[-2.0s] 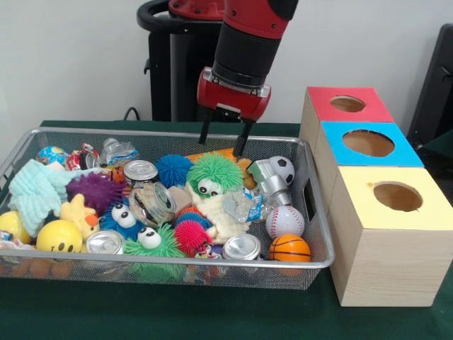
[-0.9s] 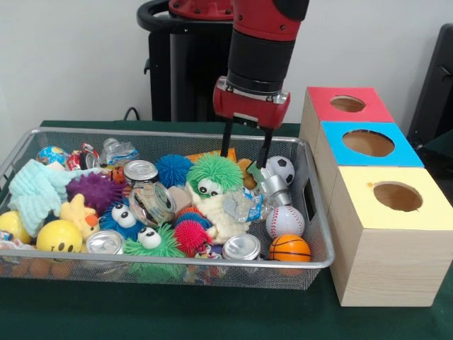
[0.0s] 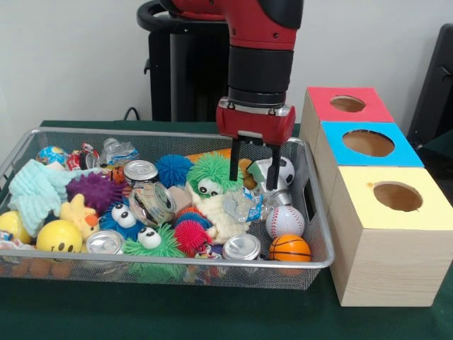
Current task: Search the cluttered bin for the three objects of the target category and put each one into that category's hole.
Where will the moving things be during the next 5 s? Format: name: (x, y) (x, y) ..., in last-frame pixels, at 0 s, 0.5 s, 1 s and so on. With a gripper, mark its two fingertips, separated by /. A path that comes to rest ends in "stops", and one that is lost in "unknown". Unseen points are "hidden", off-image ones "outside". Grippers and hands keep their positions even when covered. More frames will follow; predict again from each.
gripper: (263, 185)/(236, 180) (267, 192)/(239, 187) (273, 199)/(246, 195) (266, 202)/(240, 197) (252, 202)/(226, 197) (252, 202)/(226, 198) (262, 201)/(236, 197) (240, 196)/(240, 196) (238, 195)/(238, 195) (248, 197)/(228, 193) (254, 196)/(229, 191)

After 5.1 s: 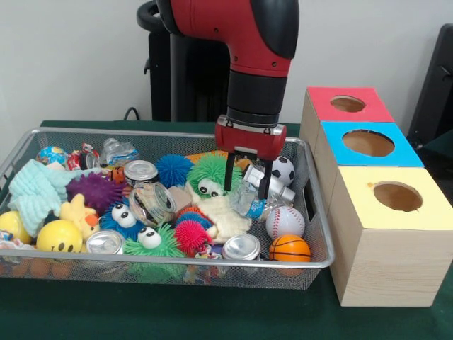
crushed clear plastic bottle with blue label: (253, 201) (251, 194) (244, 183) (253, 194) (258, 193) (265, 194) (269, 194) stops
crushed silver and green can: (270, 184) (270, 184) (267, 182) (263, 182) stops
gripper: (255, 194)/(230, 189) (253, 180)/(230, 175) (249, 174)/(227, 169) (231, 170)/(231, 170) (229, 170)/(229, 170) (245, 171)/(222, 167) (257, 169)/(234, 166) (255, 167)/(232, 164) (255, 160)/(232, 156) (259, 148)/(237, 144) (261, 149)/(239, 145)

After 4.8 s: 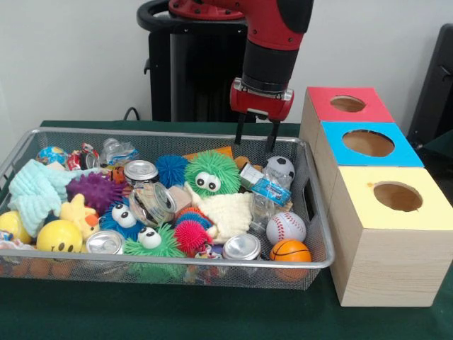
crushed clear plastic bottle with blue label: (270, 194) (270, 194) (271, 195) (271, 195) (271, 195) (271, 195) (271, 195) (271, 196) (272, 196) (273, 197) (279, 198)
gripper: (261, 148)/(239, 143) (257, 158)/(233, 153) (256, 171)/(231, 166) (261, 174)/(236, 169) (266, 173)/(241, 169) (273, 173)/(248, 169) (277, 175)/(251, 171) (265, 184)/(240, 179) (250, 187)/(226, 182) (253, 182)/(230, 176) (266, 180)/(244, 174)

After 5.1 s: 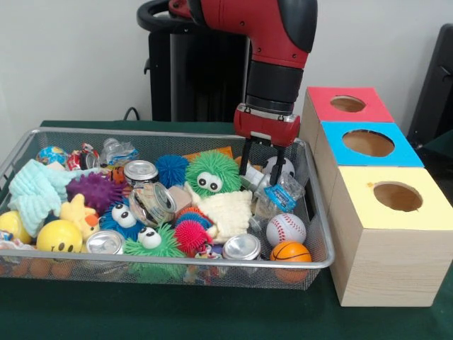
gripper: (267, 180)/(244, 174) (267, 180)/(244, 174) (266, 181)/(243, 175) (263, 181)/(242, 174) (274, 172)/(253, 165) (277, 173)/(256, 165) (262, 180)/(241, 172) (256, 184)/(235, 176) (261, 179)/(240, 171) (282, 160)/(261, 152) (283, 156)/(262, 148)

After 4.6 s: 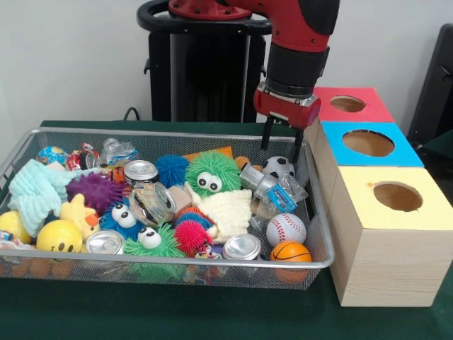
gripper: (283, 159)/(262, 151) (282, 157)/(262, 148) (269, 162)/(249, 153) (273, 172)/(253, 163) (277, 184)/(255, 174) (273, 191)/(252, 181) (267, 192)/(245, 182) (248, 189)/(248, 189) (251, 190)/(246, 187) (256, 192)/(236, 180) (212, 153)/(197, 138)

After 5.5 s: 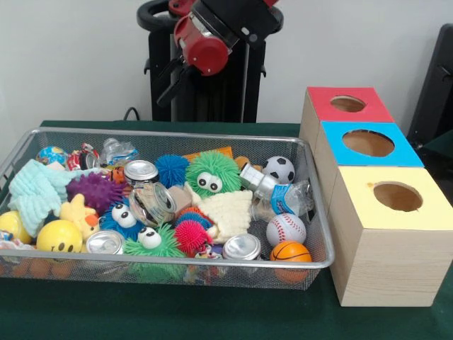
gripper: (159, 94)/(153, 81) (195, 91)/(196, 81) (202, 92)/(202, 82) (227, 126)/(229, 114) (259, 134)/(260, 121) (284, 138)/(283, 125) (297, 163)/(297, 151) (271, 189)/(270, 177) (276, 188)/(274, 176) (282, 181)/(279, 174) (288, 170)/(288, 170)

